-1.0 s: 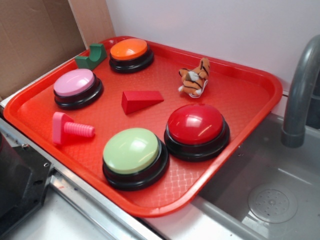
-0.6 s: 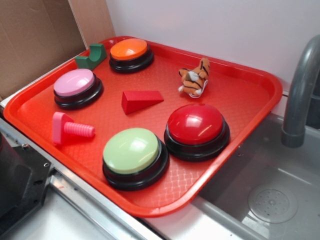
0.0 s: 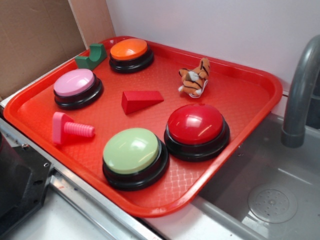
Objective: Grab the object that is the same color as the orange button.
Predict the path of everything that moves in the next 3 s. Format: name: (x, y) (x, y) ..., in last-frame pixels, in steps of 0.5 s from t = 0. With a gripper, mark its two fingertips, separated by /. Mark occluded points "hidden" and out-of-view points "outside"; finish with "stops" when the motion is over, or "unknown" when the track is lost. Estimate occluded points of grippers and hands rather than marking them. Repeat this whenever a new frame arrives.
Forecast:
orange plush tiger: (194, 79) (194, 79) (194, 79) (194, 79) (190, 76) (181, 68) (172, 61)
robot's right gripper: outside (176, 29)/(228, 29) (148, 37)/(192, 39) (172, 69)/(209, 72) (180, 84)/(215, 88) (179, 87)/(202, 91) (164, 64)/(185, 70)

